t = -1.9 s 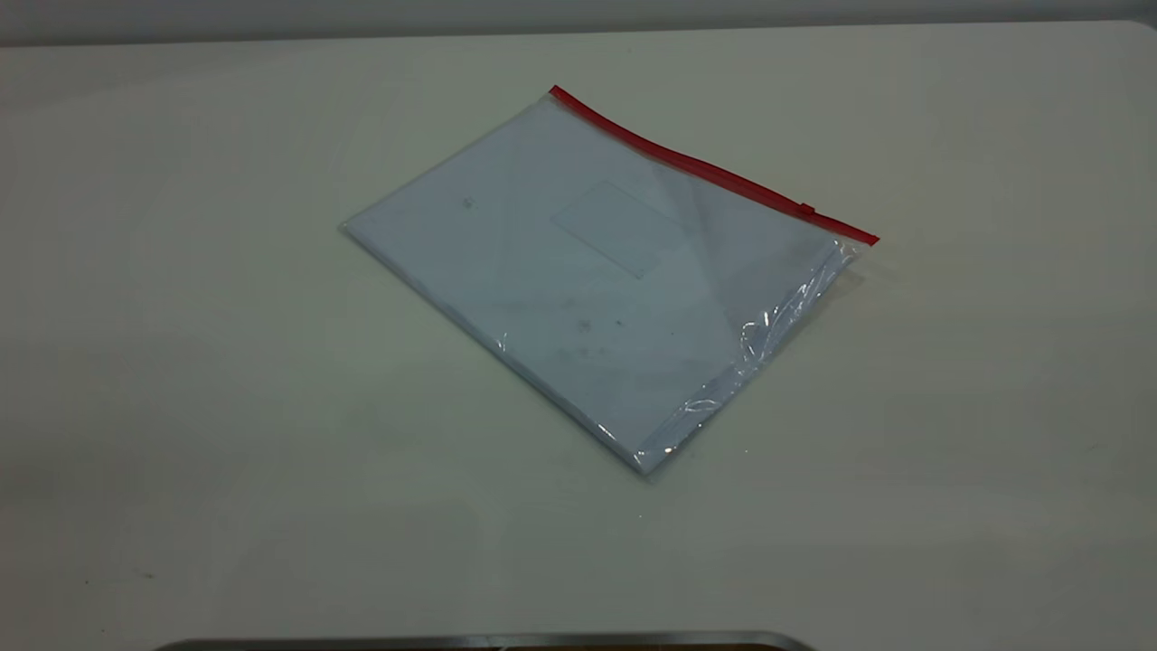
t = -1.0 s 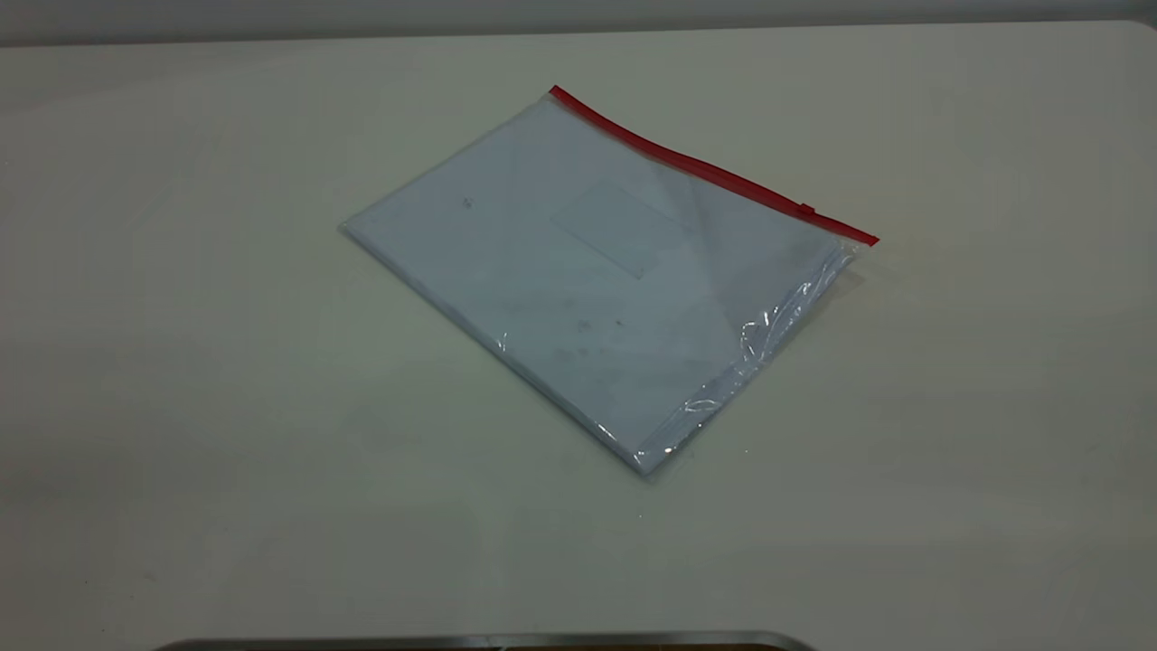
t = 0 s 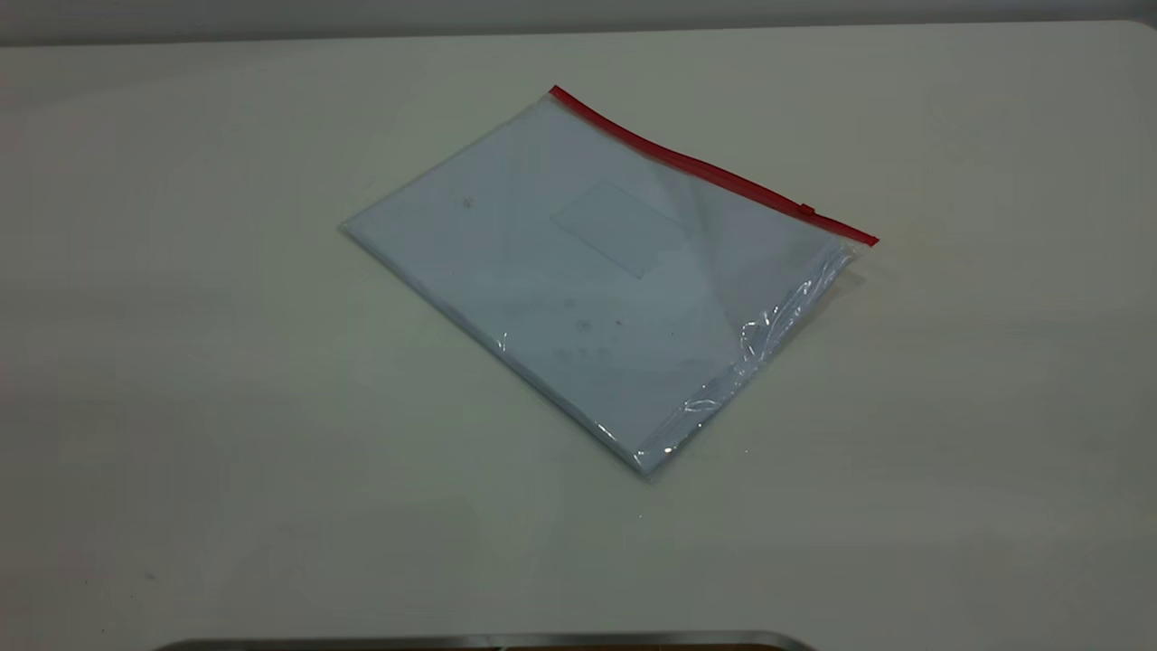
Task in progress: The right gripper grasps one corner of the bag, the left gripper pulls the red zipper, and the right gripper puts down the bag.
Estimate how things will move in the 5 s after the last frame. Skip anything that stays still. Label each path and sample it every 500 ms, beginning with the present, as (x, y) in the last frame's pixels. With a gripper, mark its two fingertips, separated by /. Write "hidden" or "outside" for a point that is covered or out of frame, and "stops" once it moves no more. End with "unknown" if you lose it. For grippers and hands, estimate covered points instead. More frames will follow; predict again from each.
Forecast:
clear plastic bag with red zipper: (611, 268) (611, 268) (611, 268) (611, 268) (611, 268) (611, 268) (590, 271) (566, 275) (543, 280) (483, 312) (471, 323)
robot's left gripper: outside outside outside outside outside outside outside outside (415, 38)/(431, 76) (511, 99)/(524, 138) (537, 113)/(553, 150)
robot's right gripper: outside outside outside (985, 156)/(1061, 178) (845, 216)/(898, 240) (810, 274)/(858, 292) (784, 250)/(821, 268) (771, 212)/(773, 212) (719, 193)/(720, 191) (641, 188)/(641, 186) (630, 192)/(629, 189)

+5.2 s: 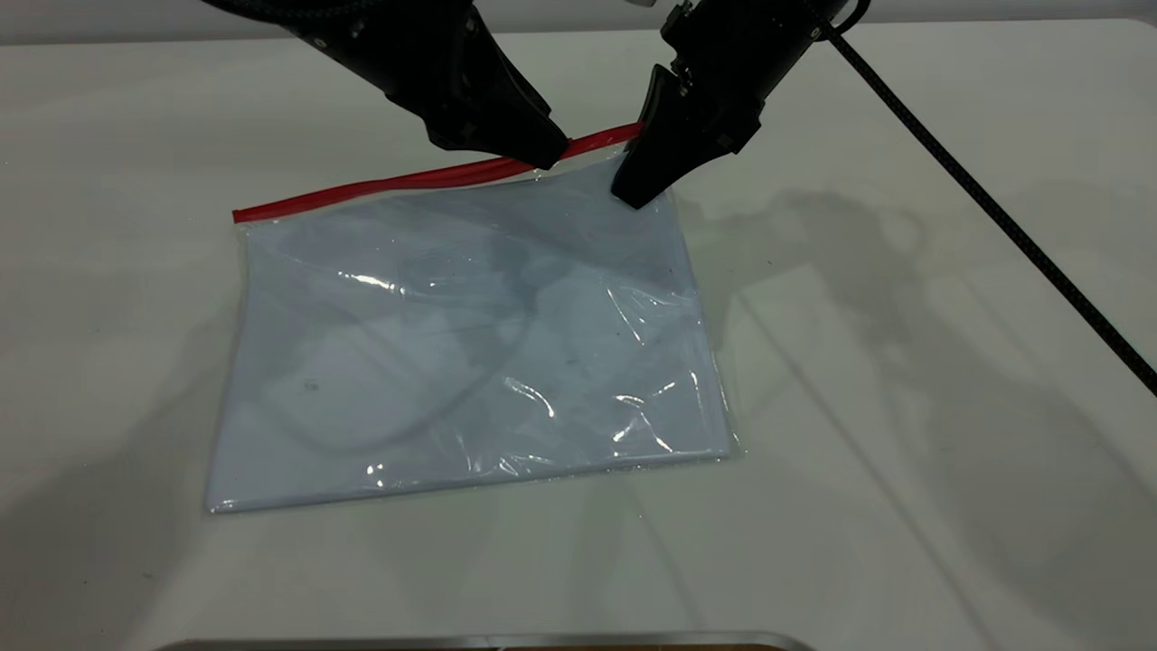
clear plastic bag with red zipper: (470, 325) (470, 328) (470, 329) (470, 329) (497, 317) (537, 302) (576, 289) (615, 276) (619, 289) (619, 306) (618, 315)
robot's left gripper: (547, 119)/(564, 155) (564, 119)/(583, 152) (578, 131)/(594, 155) (589, 138)/(591, 141) (576, 137)/(578, 140) (517, 126)/(519, 129) (420, 167)/(422, 170) (391, 177)/(393, 180) (380, 164)/(399, 185) outside outside
robot's right gripper: (630, 192)/(629, 189) (629, 191)/(629, 189) (629, 191)/(629, 189) (629, 191)/(629, 189) (648, 174)/(648, 172) (750, 126)/(750, 125) (783, 114)/(783, 113) (784, 111)/(785, 108) (782, 108)/(798, 85) outside outside

